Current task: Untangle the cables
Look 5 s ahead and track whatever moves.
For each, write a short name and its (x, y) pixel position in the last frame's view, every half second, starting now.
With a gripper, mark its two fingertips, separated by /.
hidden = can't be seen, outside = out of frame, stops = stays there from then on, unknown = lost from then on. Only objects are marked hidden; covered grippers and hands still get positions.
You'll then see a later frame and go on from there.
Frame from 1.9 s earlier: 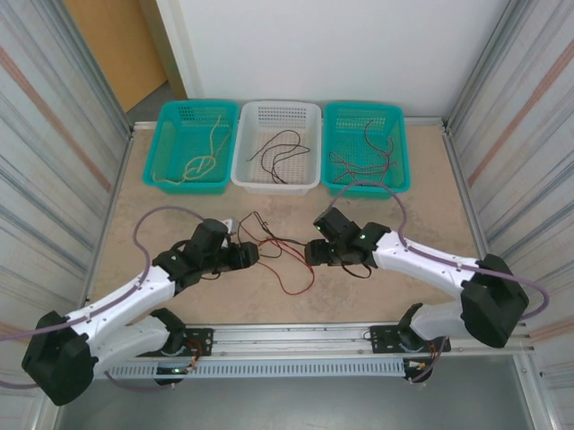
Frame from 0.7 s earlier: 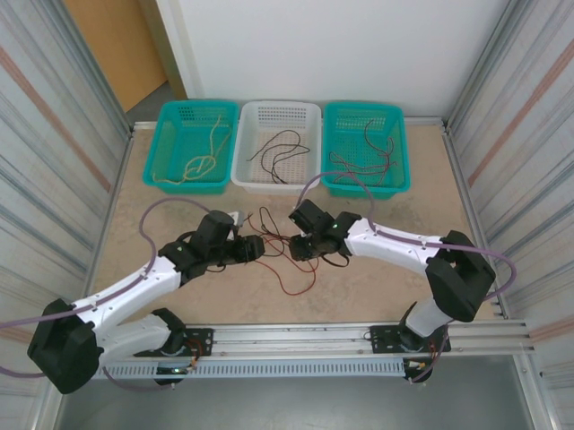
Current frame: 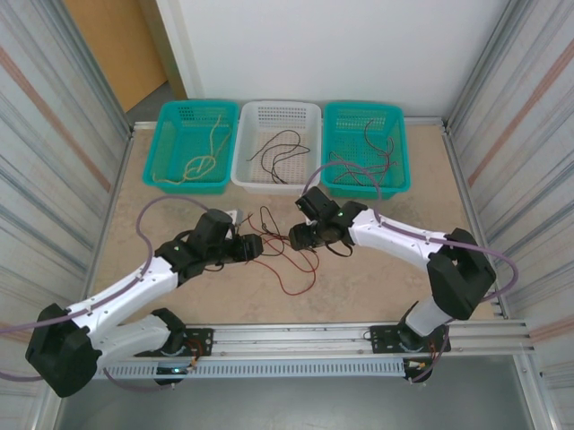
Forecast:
black cable: (274, 227) (274, 227) (272, 228) (271, 219) (279, 210) (291, 201) (302, 193) (295, 180) (288, 168) (283, 160) (287, 158)
red cable: (285, 248) (285, 248) (282, 257) stops
red cable: (283, 266) (283, 266) (279, 274) stops
robot's left gripper: (247, 247)/(262, 245) (244, 246)/(259, 244) (244, 246)/(260, 244) (250, 236)/(267, 234) (264, 238)/(281, 239) (289, 214)/(303, 231) (307, 215)/(308, 216) (288, 186)/(289, 187) (273, 99)/(274, 99) (269, 147)/(286, 145) (254, 208)/(271, 210)
robot's right gripper: (296, 241)/(314, 236) (295, 250)/(302, 248) (287, 254)/(287, 254) (278, 241)/(278, 241) (294, 200)/(294, 200) (301, 187)/(301, 187) (298, 182)/(298, 182) (310, 181)/(333, 177) (338, 206)/(359, 205) (341, 219)/(361, 219) (313, 238)/(335, 236)

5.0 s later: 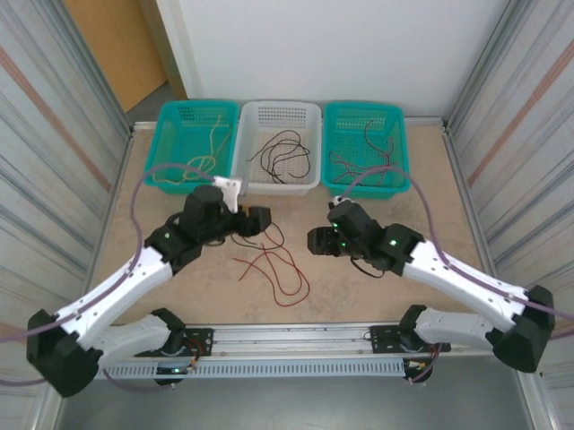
red cable: (281, 259) (281, 259) (281, 259) (281, 259) (283, 255) (291, 236) (300, 217) (319, 191) (365, 144) (367, 152) (363, 164)
robot's left gripper: (254, 209)/(271, 212) (237, 260)/(251, 259) (241, 253)/(254, 252) (242, 249)/(255, 248) (240, 248)/(254, 247) (241, 248)/(256, 247) (248, 252)/(263, 250) (247, 254)/(263, 252) (242, 255)/(258, 254) (237, 261)/(253, 261) (232, 258)/(249, 258)
robot's right gripper: (313, 238)/(334, 237) (294, 263)/(310, 260) (288, 282)/(301, 281) (290, 279)/(300, 279) (297, 281)/(303, 280) (294, 263)/(294, 263) (300, 234)/(300, 234) (336, 208)/(336, 208) (386, 143)/(386, 143) (381, 134)/(391, 141) (340, 193)/(356, 196)

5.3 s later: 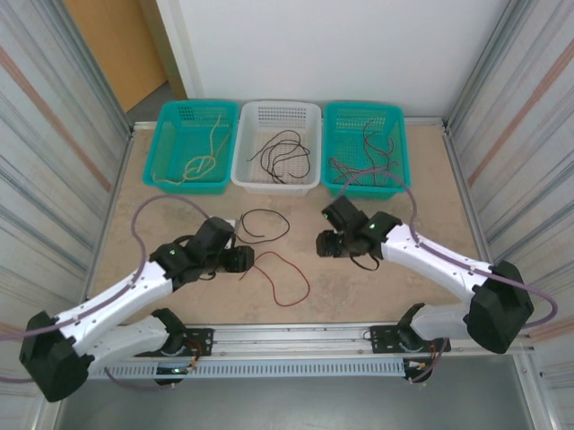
robot's left gripper: (234, 256)/(251, 257) (242, 237)/(254, 236) (241, 216)/(249, 215) (243, 228)/(252, 229) (262, 236)/(272, 238) (242, 230)/(253, 230) (239, 213)/(247, 213) (242, 212)/(246, 212) (239, 214)/(246, 214) (242, 213)/(243, 213) (242, 202)/(243, 202)
robot's right gripper: (323, 246)/(339, 246) (322, 260)/(338, 260) (321, 259)/(337, 259) (323, 257)/(339, 257) (328, 260)/(345, 261) (329, 259)/(346, 260) (329, 259)/(346, 260) (333, 258)/(349, 259) (338, 257)/(355, 259) (341, 255)/(358, 258) (341, 252)/(357, 255)

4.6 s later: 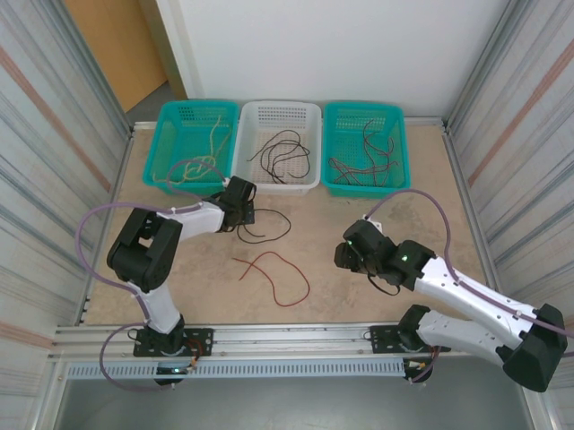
black cable: (265, 226) (263, 223) (262, 179) (263, 146) (267, 144) (272, 150) (277, 156) stops
robot's left gripper: (241, 213)/(242, 213) (245, 194)/(245, 194) (241, 99)/(242, 99) (246, 54)/(247, 54) (259, 75)/(268, 75) (248, 122)/(276, 124) (234, 210)/(257, 216) (232, 254)/(250, 255) (241, 251)/(259, 253) stops
robot's right gripper: (341, 254)/(358, 257) (341, 252)/(358, 254) (340, 246)/(357, 248) (340, 246)/(357, 248) (340, 250)/(358, 251) (327, 268)/(346, 266) (308, 289)/(326, 285) (294, 294)/(310, 293) (297, 292)/(309, 292) (302, 285)/(303, 285) (310, 250)/(310, 250)

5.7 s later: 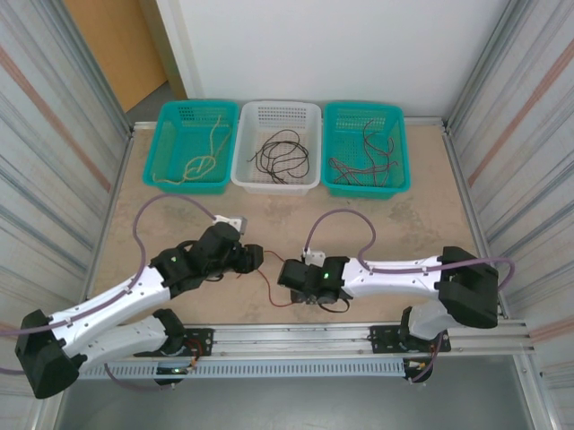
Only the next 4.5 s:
red cable: (274, 276) (300, 226) (327, 176) (348, 150) (361, 159) stops
robot's left gripper: (245, 252)/(261, 253) (243, 258)/(259, 259) (243, 257)/(260, 258) (243, 257)/(260, 258) (223, 225)/(252, 227) (156, 187)/(192, 185) (154, 214)/(187, 210) (171, 205)/(202, 206) (169, 202)/(200, 201) (169, 202)/(200, 201)
robot's right gripper: (299, 291)/(318, 290) (299, 297)/(304, 297) (305, 240)/(305, 240) (400, 130)/(400, 130) (376, 144)/(396, 154) (400, 169)/(432, 183) (407, 210)/(438, 222) (389, 195)/(419, 198) (386, 196)/(415, 199) (384, 197)/(414, 200)

